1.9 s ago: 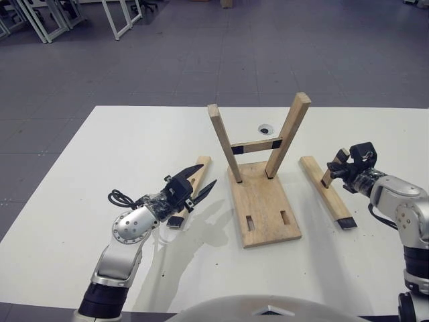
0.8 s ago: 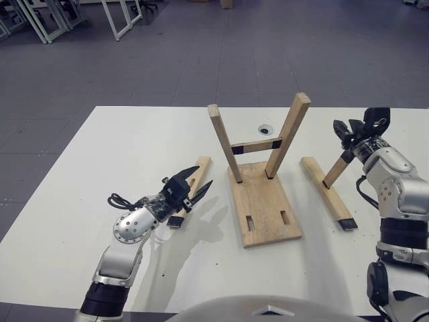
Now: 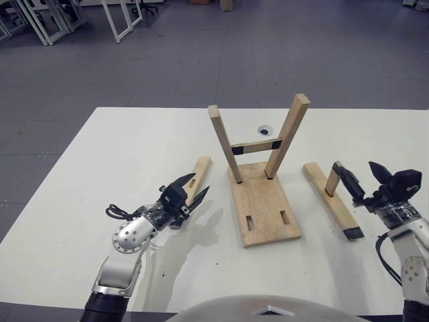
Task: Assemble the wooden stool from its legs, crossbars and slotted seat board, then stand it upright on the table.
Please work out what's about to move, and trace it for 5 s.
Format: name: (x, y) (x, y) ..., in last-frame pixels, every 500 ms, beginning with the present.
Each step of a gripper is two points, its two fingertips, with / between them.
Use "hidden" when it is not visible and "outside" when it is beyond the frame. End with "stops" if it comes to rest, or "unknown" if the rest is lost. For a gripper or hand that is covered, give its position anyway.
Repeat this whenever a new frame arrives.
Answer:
wooden leg with slot: (332, 199) (391, 176) (378, 176) (365, 176) (352, 176) (361, 176) (387, 80) (335, 7) (256, 62) (224, 86) (207, 98)
wooden crossbar with black ends: (334, 178) (369, 182) (355, 176) (340, 170) (328, 165) (336, 166) (364, 59) hidden (352, 20) (344, 49) (336, 65)
left gripper: (196, 173)/(209, 187) (195, 173)/(208, 187) (196, 175)/(209, 188) (196, 177)/(209, 190) (196, 179)/(210, 191) (198, 177)/(210, 189) (141, 123)/(160, 127) (170, 33)/(156, 2) (242, 90)/(236, 129) (243, 120)/(273, 174) (242, 125)/(273, 154)
right gripper: (334, 164)/(369, 162) (345, 163)/(377, 158) (340, 174)/(373, 169) (334, 184)/(370, 180) (330, 192)/(363, 188) (353, 192)/(367, 191) (375, 105)/(389, 111) (342, 38)/(349, 54) (306, 134)/(285, 131) (296, 157)/(279, 146) (288, 168)/(271, 161)

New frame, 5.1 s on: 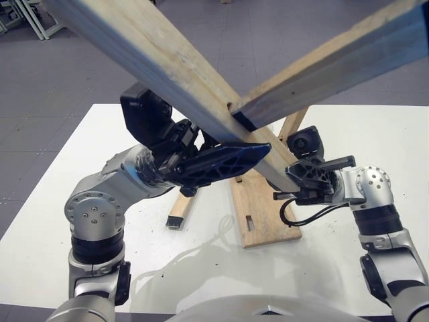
wooden seat board with two legs and crossbar: (263, 181) (263, 181) (263, 181) (263, 180) (263, 178) (260, 178) (255, 178) (247, 174) (244, 172) stops
wooden leg with slot: (204, 99) (204, 98) (219, 150) (226, 174) (229, 180) (222, 176) (224, 180) (227, 189) (227, 193) stops
wooden crossbar with black ends: (335, 67) (315, 47) (281, 127) (266, 164) (265, 171) (259, 170) (262, 180) (264, 186) (265, 189) stops
wooden leg with slot: (190, 190) (190, 190) (190, 190) (190, 190) (190, 190) (190, 190) (190, 190) (190, 190) (190, 190) (190, 190) (176, 164)
left gripper: (241, 124)/(271, 146) (232, 111)/(253, 125) (234, 154)/(248, 167) (236, 175)/(247, 187) (237, 180)/(248, 192) (231, 177)/(240, 189) (233, 183)/(241, 197) (236, 187)/(244, 204) (213, 188)/(225, 205) (180, 190)/(196, 204) (162, 185)/(180, 190)
right gripper: (286, 170)/(269, 164) (287, 156)/(271, 142) (285, 189)/(286, 183) (285, 205)/(293, 201) (288, 209)/(295, 203) (285, 211)/(292, 205) (284, 213)/(291, 207) (285, 214)/(292, 209) (284, 215)/(292, 210) (283, 215)/(290, 210) (287, 193)/(295, 189)

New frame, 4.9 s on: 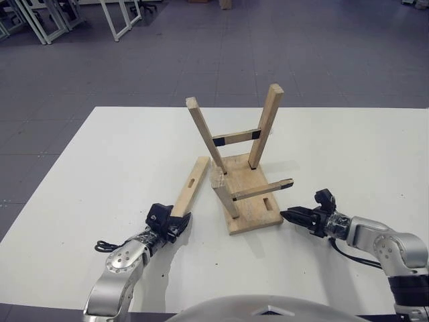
wooden seat board with two legs and crossbar: (244, 172) (244, 170) (244, 170) (244, 170) (244, 170) (244, 170) (244, 170) (243, 172) (239, 167) (244, 170) (246, 159)
wooden leg with slot: (225, 193) (225, 193) (225, 193) (225, 193) (225, 193) (225, 193) (225, 193) (219, 191) (212, 181) (210, 180) (204, 158)
wooden crossbar with black ends: (263, 190) (263, 190) (263, 190) (263, 190) (263, 190) (263, 190) (263, 190) (258, 191) (251, 182) (249, 187) (238, 170)
wooden leg with slot: (190, 190) (123, 60) (220, 58) (280, 60) (286, 63) (302, 64) (324, 146) (306, 184) (298, 184) (298, 178) (281, 172)
left gripper: (174, 207)/(191, 213) (114, 99)/(133, 98) (187, 94)/(203, 98) (230, 98)/(243, 105) (229, 107)/(241, 117) (194, 69)/(199, 80) (172, 109)/(182, 114) (176, 123)/(186, 127) (176, 126)/(186, 130) (180, 126)/(189, 130) (113, 38)/(134, 40)
right gripper: (280, 213)/(288, 209) (316, 112)/(323, 112) (287, 94)/(280, 106) (281, 72)/(248, 85) (256, 79)/(240, 81) (263, 81)/(261, 82) (292, 170)/(296, 158) (277, 205)/(283, 192) (269, 202)/(278, 189) (270, 202)/(278, 186) (255, 192)/(265, 177)

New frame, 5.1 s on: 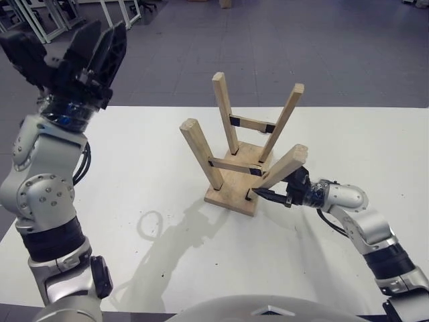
wooden seat board with two legs and crossbar: (247, 157) (250, 155) (251, 155) (254, 149) (258, 144) (261, 144) (265, 144) (261, 149) (257, 154) (262, 157) (267, 160)
wooden leg with slot: (203, 153) (203, 152) (204, 150) (210, 140) (215, 132) (219, 133) (219, 130) (214, 135) (208, 141) (209, 148) (209, 156)
wooden crossbar with black ends: (235, 166) (233, 164) (234, 163) (237, 157) (241, 152) (245, 151) (243, 147) (231, 138) (220, 129) (218, 136) (217, 142)
wooden leg with slot: (278, 171) (266, 168) (263, 168) (264, 162) (267, 157) (275, 156) (273, 154) (284, 151) (294, 148) (290, 139) (287, 129)
left gripper: (99, 21)/(123, 21) (225, 111)/(243, 134) (251, 134)/(257, 164) (169, 59)/(204, 75) (106, 3)/(162, 10) (116, 21)/(159, 40) (121, 39)/(159, 56) (139, 60)/(167, 78) (158, 82)/(176, 101) (173, 102)/(186, 120) (188, 123)/(197, 139)
right gripper: (252, 190)/(263, 175) (246, 187)/(255, 172) (245, 187)/(253, 172) (244, 176)/(256, 161) (244, 149)/(261, 134) (250, 68)/(276, 46) (263, 63)/(289, 46) (271, 81)/(292, 52) (278, 100)/(295, 58) (287, 121)/(301, 89) (296, 142)/(306, 121)

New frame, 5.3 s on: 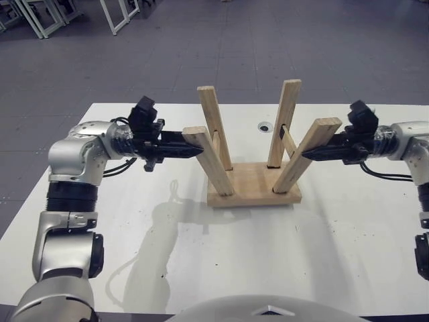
wooden seat board with two legs and crossbar: (269, 162) (276, 188) (274, 191) (274, 191) (273, 192) (273, 191) (267, 171) (259, 146) (251, 121) (240, 101) (221, 102)
wooden leg with slot: (210, 160) (216, 159) (224, 153) (224, 153) (223, 154) (223, 154) (216, 137) (211, 138) (207, 138) (199, 139) (182, 140)
wooden crossbar with black ends: (216, 146) (222, 166) (226, 172) (226, 172) (226, 172) (225, 172) (218, 158) (214, 146) (210, 133) (203, 124) (187, 125)
wooden leg with slot: (285, 123) (286, 167) (285, 184) (285, 184) (284, 184) (283, 184) (283, 178) (278, 166) (273, 155) (265, 146) (247, 145)
left gripper: (197, 135)/(204, 150) (201, 138)/(204, 140) (199, 137)/(197, 132) (189, 158)/(187, 163) (201, 199)/(202, 215) (212, 203)/(213, 216) (207, 181)/(207, 190) (201, 147)/(202, 149) (195, 114)/(197, 107) (183, 88)/(185, 74) (135, 49)/(141, 37)
right gripper: (302, 154)/(310, 140) (299, 144)/(301, 143) (301, 132)/(297, 143) (323, 161)/(320, 161) (322, 218)/(327, 198) (307, 219)/(317, 202) (308, 186)/(313, 179) (304, 146)/(306, 151) (301, 105)/(299, 122) (297, 63)/(295, 88) (285, 17)/(291, 34)

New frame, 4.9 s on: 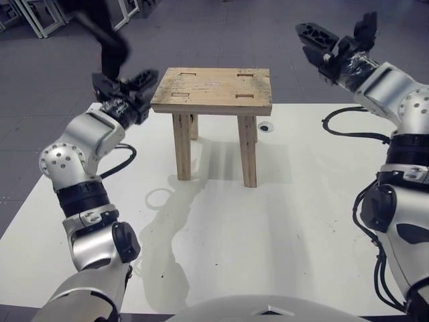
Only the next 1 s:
left gripper: (156, 87)/(157, 71) (134, 35)/(150, 26) (152, 52)/(179, 45)
right gripper: (296, 26)/(303, 48) (260, 25)/(272, 32) (233, 47)/(255, 43)

